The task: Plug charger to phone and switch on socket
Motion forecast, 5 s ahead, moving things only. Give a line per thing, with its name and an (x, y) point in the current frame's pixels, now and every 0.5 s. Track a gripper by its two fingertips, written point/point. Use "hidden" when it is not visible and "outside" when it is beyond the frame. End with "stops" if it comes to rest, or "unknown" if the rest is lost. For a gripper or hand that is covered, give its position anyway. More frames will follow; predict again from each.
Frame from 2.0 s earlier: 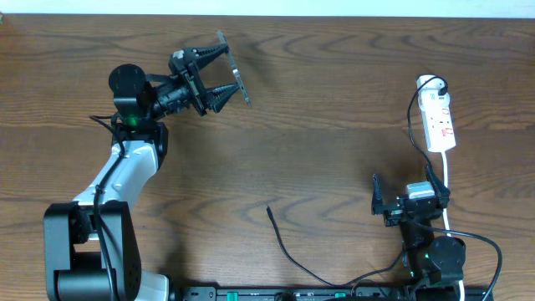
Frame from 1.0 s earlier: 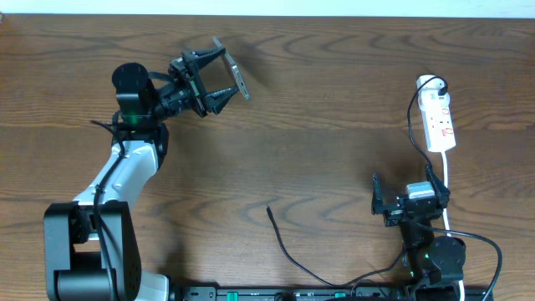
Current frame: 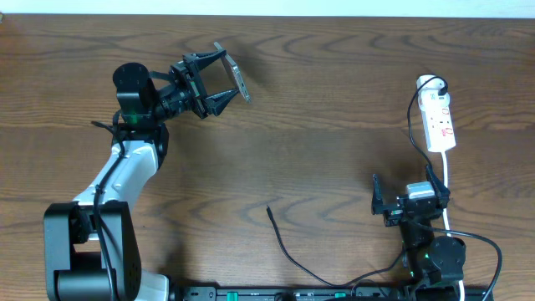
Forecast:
Galaxy smartphone: (232, 72) (232, 72) (235, 76) (238, 82) (240, 88) (235, 84) (230, 80) (225, 83) (229, 83) (248, 87) (264, 92)
robot's left gripper: (236, 84)/(225, 54) (236, 85)/(225, 54) (239, 89)/(229, 58) (242, 96)/(236, 67) (240, 99)/(237, 74) (235, 94)/(233, 69) (229, 89)/(227, 64) (223, 94)/(222, 68) (225, 94)/(224, 68) (245, 100)/(246, 75) (263, 108)/(267, 83)
robot's right gripper: (376, 175)/(423, 167) (376, 175)/(423, 167) (376, 175)/(423, 167) (376, 175)/(423, 167) (373, 175)/(419, 166) (364, 173)/(405, 163) (333, 132)/(365, 117) (272, 125)/(294, 102) (252, 129)/(276, 106) (256, 119)/(283, 100) (255, 117)/(282, 100)

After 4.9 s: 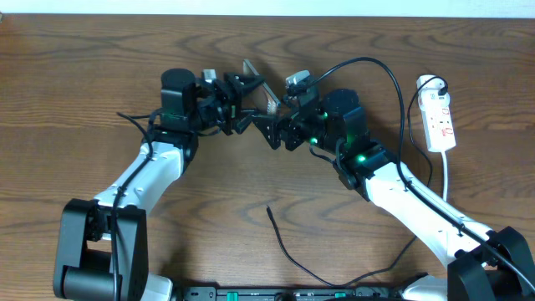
Galaxy smartphone: (262, 91) (270, 94) (271, 94) (273, 94) (275, 94) (275, 94) (275, 95) (274, 95) (274, 95) (275, 90) (298, 80)
robot's left gripper: (260, 106)/(263, 81) (267, 110)/(271, 85) (267, 110)/(271, 85) (272, 112)/(277, 87) (272, 112)/(276, 87) (272, 111)/(276, 87) (272, 111)/(276, 87) (272, 111)/(276, 87) (272, 114)/(277, 84) (272, 111)/(277, 80) (267, 110)/(270, 80)
robot's right gripper: (254, 118)/(281, 100) (259, 114)/(285, 100) (262, 111)/(287, 99) (258, 113)/(281, 102) (263, 110)/(286, 103) (266, 109)/(283, 104) (270, 108)/(280, 104) (275, 106)/(278, 105) (277, 106)/(278, 105) (278, 103)/(279, 103) (306, 86)/(306, 86)

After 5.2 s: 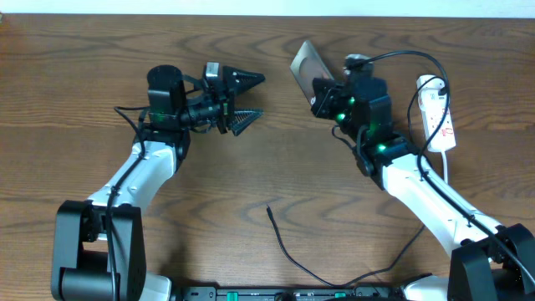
Galaxy smartphone: (313, 74) (293, 72) (274, 80) (261, 84) (251, 88) (250, 90) (250, 90) (245, 89) (232, 87) (213, 90) (185, 101)
robot's left gripper: (260, 108)/(262, 78) (242, 92)/(243, 66) (237, 84)/(240, 58) (245, 83)/(246, 55) (244, 80)/(244, 54) (246, 76)/(246, 59) (246, 70)/(245, 65) (246, 68)/(246, 67) (243, 67)/(243, 66) (190, 63)/(190, 61) (185, 70)/(185, 70)
robot's right gripper: (317, 80)/(317, 80) (300, 78)/(300, 78) (266, 90)/(266, 91) (261, 91)/(261, 92) (255, 95)/(255, 95) (255, 95)/(255, 95) (254, 95)/(254, 96) (254, 95)/(254, 96) (244, 83)/(248, 115) (242, 84)/(254, 109) (238, 114)/(273, 120)

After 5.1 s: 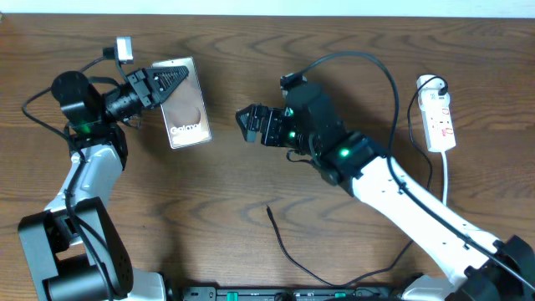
robot's right gripper: (240, 116)/(276, 121) (246, 168)/(287, 167) (255, 199)/(291, 195) (263, 216)/(293, 211) (263, 222)/(288, 217) (262, 229)/(281, 223) (259, 230)/(278, 224) (263, 225)/(278, 220) (265, 223)/(275, 220) (268, 222)/(273, 220) (271, 220)/(271, 220)

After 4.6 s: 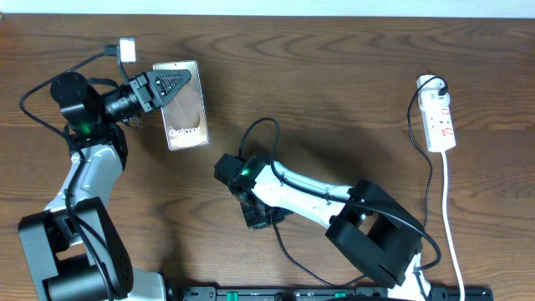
Galaxy smartphone: (181, 105) (176, 104) (170, 102) (166, 101) (164, 97) (162, 88) (161, 83) (162, 82) (169, 75) (171, 77) (173, 79)
black charger cable: (368, 274) (367, 273) (361, 263) (349, 245) (340, 233) (331, 220) (328, 218) (321, 219) (320, 215) stops
robot's left gripper: (188, 73)/(188, 73) (188, 73)/(188, 73) (169, 69)/(169, 69) (169, 69)/(169, 69) (167, 66)/(167, 66) (161, 52)/(162, 52) (160, 50)/(160, 50) (158, 48)/(159, 48) (166, 42)/(166, 42) (165, 43)/(165, 43) (170, 47)/(170, 47)
robot's right gripper: (269, 221)/(273, 220) (271, 220)/(271, 220) (267, 192)/(267, 192) (242, 161)/(242, 161) (231, 148)/(231, 148) (223, 131)/(223, 131) (218, 132)/(218, 132) (205, 144)/(205, 144) (203, 139)/(203, 139) stops

